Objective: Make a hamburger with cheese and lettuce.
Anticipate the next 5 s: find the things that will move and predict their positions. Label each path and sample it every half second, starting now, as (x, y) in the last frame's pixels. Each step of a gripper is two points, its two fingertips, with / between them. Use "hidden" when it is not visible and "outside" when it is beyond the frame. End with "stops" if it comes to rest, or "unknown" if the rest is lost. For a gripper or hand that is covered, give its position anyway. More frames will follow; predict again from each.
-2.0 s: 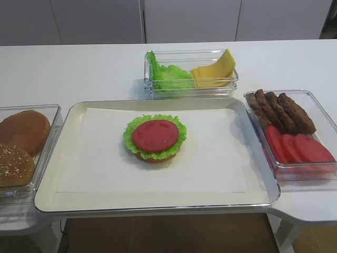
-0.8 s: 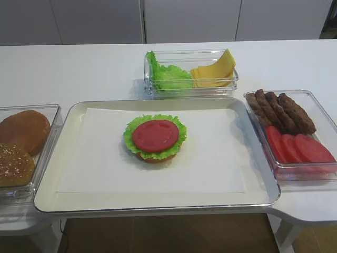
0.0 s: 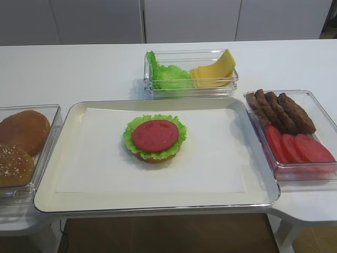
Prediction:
robot's right gripper: outside outside outside (260, 61)/(286, 58) (239, 87)/(261, 79) (241, 89)/(255, 83) (241, 88)/(257, 81) (240, 99)/(258, 92) (244, 99)/(257, 94) (246, 98)/(257, 93) (248, 97)/(256, 94)

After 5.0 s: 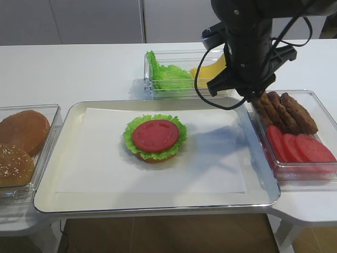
brown meat patty: (261, 111) (261, 109) (261, 108) (260, 108) (260, 108) (261, 108) (262, 105) (260, 90) (260, 79) (233, 82) (186, 92)
robot's right gripper: (248, 97)/(256, 94) (250, 88)/(257, 85) (251, 87)/(259, 84) (246, 92)/(261, 85) (247, 96)/(258, 91) (250, 95)/(256, 92) (250, 86)/(257, 84) (253, 68)/(261, 66) (259, 52)/(267, 49) (224, 54)/(232, 51) (174, 71)/(181, 67)

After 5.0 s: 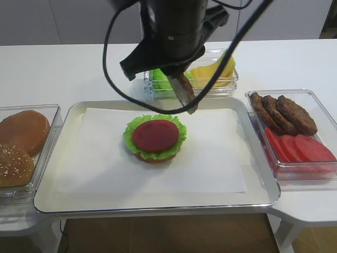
brown meat patty: (183, 93) (173, 107) (170, 110) (170, 115) (170, 115) (169, 116) (169, 116) (167, 117) (164, 119) (161, 123) (156, 133)
robot's right gripper: (171, 72)/(178, 68) (157, 92)/(163, 87) (152, 96)/(158, 91) (152, 102)/(157, 97) (152, 102)/(157, 97) (151, 103)/(158, 96) (151, 104)/(158, 97) (147, 108)/(161, 94) (143, 115)/(160, 99) (141, 118)/(161, 98) (137, 123)/(163, 99)

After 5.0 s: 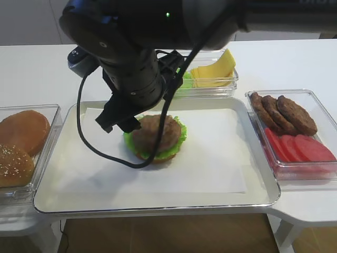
robot's right gripper: (138, 122)/(163, 99) (133, 130)/(159, 106) (140, 123)/(169, 108) (216, 73)/(244, 69) (276, 70)/(307, 71) (328, 97)/outside outside outside stops

